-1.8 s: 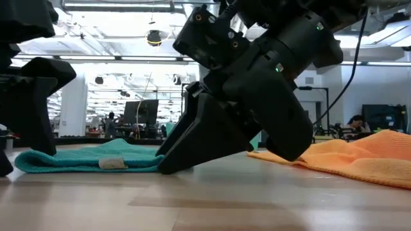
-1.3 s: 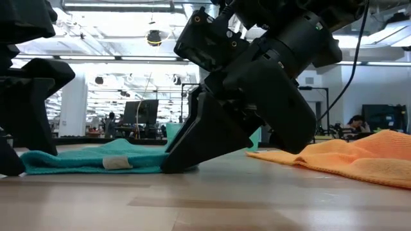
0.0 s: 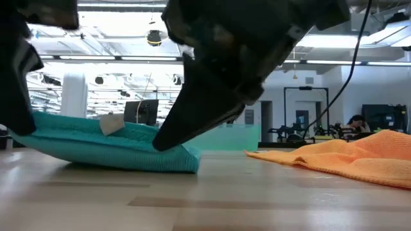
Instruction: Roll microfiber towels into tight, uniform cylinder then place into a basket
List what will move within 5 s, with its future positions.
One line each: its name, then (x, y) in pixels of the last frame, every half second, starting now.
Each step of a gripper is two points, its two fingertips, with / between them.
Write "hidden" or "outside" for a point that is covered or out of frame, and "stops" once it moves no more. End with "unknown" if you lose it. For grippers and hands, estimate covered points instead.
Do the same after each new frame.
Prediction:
teal microfiber towel: (109, 146) (106, 139) (106, 145) (114, 152) (117, 154) (124, 152) (125, 151) (125, 151) (127, 153) (129, 156) (129, 156)
robot's left gripper: (22, 134)/(22, 134) (3, 144)/(3, 145) outside (23, 144)/(23, 144) (34, 144)/(34, 144) (28, 144)/(23, 146) (54, 68)/(45, 65) (90, 107)/(88, 106) (100, 127)/(99, 127) (89, 147)/(88, 148) (90, 86)/(88, 85)
robot's right gripper: (154, 146)/(155, 146) (149, 132)/(150, 132) (144, 121)/(144, 121) (167, 156)/(167, 156) (177, 169)/(178, 169) (179, 171)/(180, 171) stops

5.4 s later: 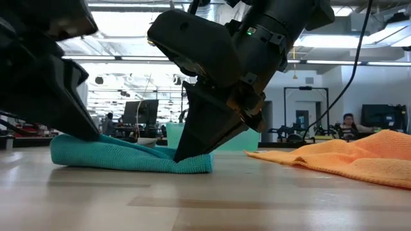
robot's left gripper: (99, 136)/(97, 137) (90, 163)/(89, 164) (85, 170)/(84, 171) (84, 172)/(82, 173) (83, 173)/(81, 174) (83, 171)/(82, 172) (83, 171)/(82, 173) (83, 171)/(81, 173) (77, 159)/(74, 160) (71, 145)/(66, 146) (74, 146)/(50, 152)
robot's right gripper: (179, 173)/(180, 173) (176, 174)/(182, 175) (179, 162)/(192, 164) (207, 125)/(210, 126) (186, 118)/(179, 113) (195, 179)/(182, 157) (191, 171)/(182, 153) (193, 174)/(189, 162) (194, 174)/(194, 173) (195, 176)/(195, 175) (196, 176)/(196, 176)

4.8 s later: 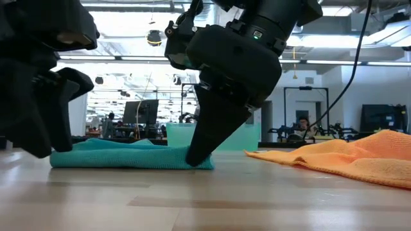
teal microfiber towel: (130, 155) (132, 155) (135, 155) (135, 155) (140, 157) (132, 158) (112, 156) (133, 160) (142, 160) (148, 152) (149, 148)
robot's left gripper: (67, 152)/(47, 156) (79, 128)/(58, 135) (91, 126)/(70, 133) (92, 144)/(71, 153) (98, 157)/(82, 168) (70, 170)/(69, 171) (7, 137)/(7, 137) (60, 156)/(60, 156) (71, 168)/(71, 168) stops
robot's right gripper: (195, 176)/(196, 176) (196, 177)/(197, 177) (198, 179)/(198, 178) (197, 179)/(198, 178) (197, 180)/(197, 180) (200, 185)/(200, 185) (194, 174)/(194, 174) (185, 169)/(185, 169) (193, 175)/(194, 175) (196, 166)/(200, 170) (175, 89)/(173, 103)

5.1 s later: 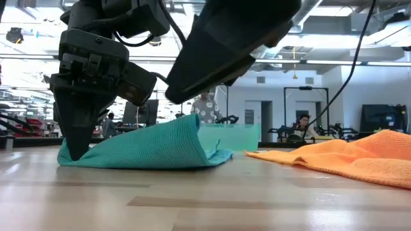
teal microfiber towel: (149, 148) (146, 153) (145, 157) (143, 156) (154, 151) (152, 153) (155, 153) (153, 155) (147, 159) (142, 160) (141, 160)
robot's left gripper: (72, 170)/(72, 170) (71, 170)/(71, 170) (68, 170)/(68, 170) (69, 171)/(69, 169) (92, 133)/(88, 128) (88, 97)/(73, 89) (99, 140)/(86, 140) (117, 160)/(107, 164) (89, 177)/(81, 179) (76, 181)/(73, 178) (81, 180)/(80, 176)
robot's right gripper: (165, 87)/(164, 99) (158, 139)/(161, 139) (179, 158)/(181, 157) (185, 170)/(186, 169) (191, 175)/(192, 174) (192, 175)/(193, 175) (194, 176)/(194, 176) (197, 179)/(198, 178) (211, 188)/(212, 186) (240, 144)/(235, 142) (244, 120)/(235, 113)

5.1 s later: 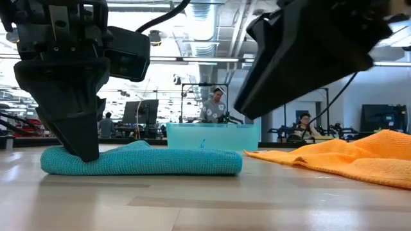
teal microfiber towel: (141, 160) (141, 160) (141, 160) (140, 159) (140, 158) (140, 157) (140, 157) (140, 157) (134, 159) (121, 161) (116, 162)
robot's left gripper: (81, 180)/(80, 176) (82, 179)/(80, 175) (83, 179)/(80, 175) (83, 179)/(78, 176) (94, 144)/(82, 147) (59, 98)/(30, 102) (92, 120)/(56, 132) (100, 153)/(73, 172) (69, 181)/(67, 182) outside (10, 174)/(10, 173)
robot's right gripper: (238, 117)/(231, 111) (228, 174)/(215, 150) (213, 170)/(207, 152) (217, 182)/(214, 173) (219, 187)/(219, 186) (220, 188)/(220, 188) (221, 189)/(221, 189) (221, 189)/(221, 188) (225, 192)/(224, 191) (235, 179)/(234, 180) (234, 179)/(234, 179)

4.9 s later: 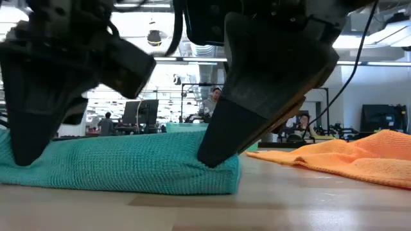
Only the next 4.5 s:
teal microfiber towel: (116, 164) (118, 155) (118, 155) (117, 157) (115, 159) (112, 161) (119, 158) (119, 158) (122, 158) (134, 164)
robot's left gripper: (1, 176)/(0, 175) (29, 173)/(29, 172) (31, 174)/(31, 173) (31, 174)/(31, 174) (30, 173)/(30, 172) (32, 173)/(32, 168) (60, 120)/(55, 110) (48, 60)/(3, 32) (81, 129)/(60, 128) (84, 171)/(67, 175)
robot's right gripper: (229, 176)/(229, 176) (264, 197)/(258, 198) (127, 57)/(134, 80) (163, 136)/(166, 135) (184, 164)/(186, 162) (199, 200)/(200, 195) (202, 204)/(203, 199) (203, 205)/(203, 199) (204, 206)/(204, 200) (207, 209)/(207, 203)

